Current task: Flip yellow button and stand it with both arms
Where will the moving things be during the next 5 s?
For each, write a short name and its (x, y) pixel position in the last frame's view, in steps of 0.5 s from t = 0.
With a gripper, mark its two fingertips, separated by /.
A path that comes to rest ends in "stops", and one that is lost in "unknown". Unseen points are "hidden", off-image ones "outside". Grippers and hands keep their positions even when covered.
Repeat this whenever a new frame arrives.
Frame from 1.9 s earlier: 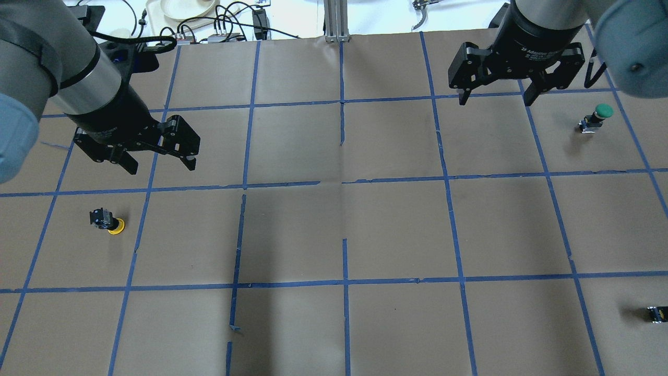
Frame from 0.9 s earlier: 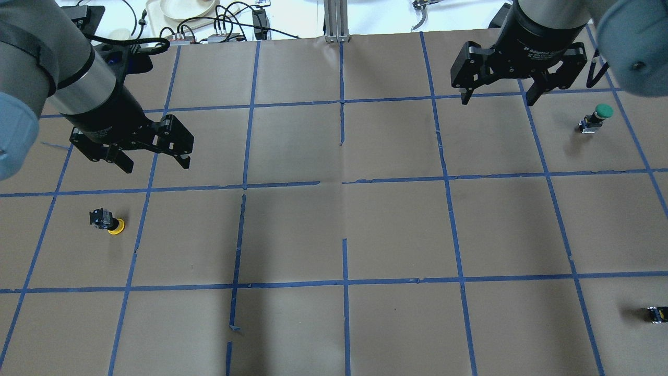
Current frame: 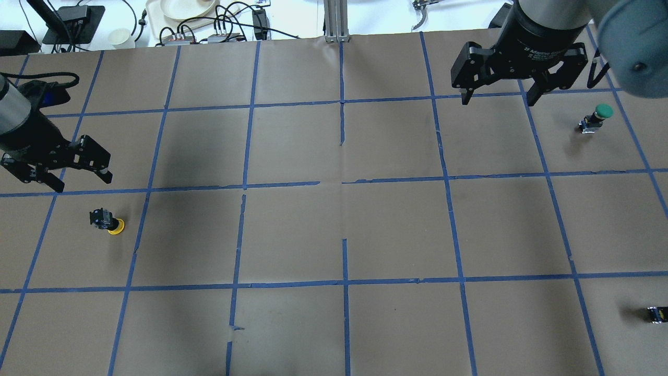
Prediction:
yellow push button: (106, 221) (106, 221) (106, 221) (106, 221) (106, 221) (105, 223) (104, 218) (131, 198) (199, 152) (286, 97) (312, 66)
robot's left gripper: (65, 188)/(110, 180) (66, 225)/(106, 215) (76, 241)/(115, 232) (77, 238)/(114, 229) (81, 233)/(115, 225) (90, 232)/(110, 228) (91, 226)/(105, 223) (128, 198)/(140, 191) (220, 145)/(227, 129) (288, 102)/(289, 81) (315, 69)/(314, 45)
robot's right gripper: (467, 100)/(527, 102) (467, 100)/(526, 102) (466, 100)/(526, 102) (466, 101)/(526, 102) (466, 100)/(526, 102) (466, 101)/(526, 103) (466, 102)/(526, 104) (461, 98)/(519, 102) (430, 81)/(479, 107) (400, 57)/(435, 107) (369, 15)/(388, 83)

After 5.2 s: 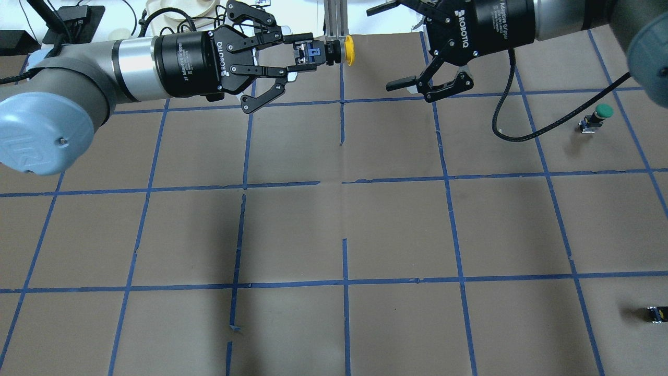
yellow push button: (324, 51) (326, 45) (329, 46) (330, 47) (330, 44) (331, 42) (333, 40) (364, 57) (415, 106) (502, 178) (563, 177)
robot's left gripper: (319, 61)/(316, 35) (321, 49)/(317, 23) (325, 54)/(321, 28) (326, 55)/(322, 29) (325, 51)/(321, 24) (325, 50)/(320, 22) (320, 74)/(309, 3) (290, 133)/(302, 69) (202, 168)/(241, 133) (124, 173)/(177, 169) (111, 170)/(166, 171)
robot's right gripper: (368, 16)/(385, 84) (363, 25)/(379, 92) (353, 3)/(365, 76) (348, 5)/(360, 77) (345, 13)/(355, 70) (343, 27)/(348, 58) (345, 23)/(350, 54) (381, 43)/(389, 67) (429, 128)/(445, 134) (498, 171)/(512, 165) (558, 169)/(568, 156)

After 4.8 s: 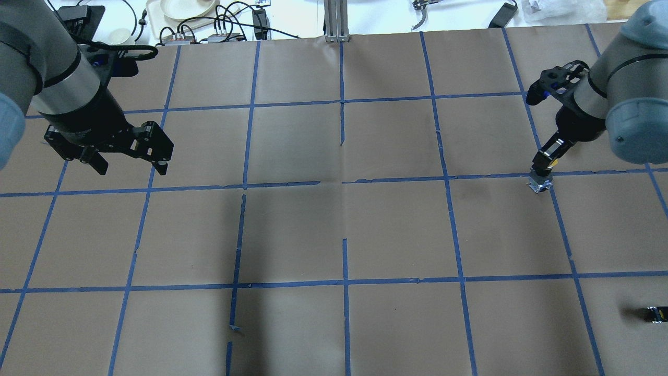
yellow push button: (543, 175) (592, 180) (611, 194) (624, 204) stops
robot's left gripper: (108, 171)/(163, 171) (126, 169)/(180, 171) (136, 167)/(190, 170) (134, 168)/(188, 171) (135, 168)/(189, 171) (135, 167)/(189, 170) stops
robot's right gripper: (536, 169)/(549, 159) (591, 179)/(594, 164) (622, 198)/(617, 181) (632, 208)/(625, 191) (629, 209)/(623, 192) (639, 211)/(629, 178) (656, 188)/(645, 148) (661, 140)/(652, 101) (598, 106)/(604, 69) (538, 105)/(564, 74) (466, 117)/(513, 97)

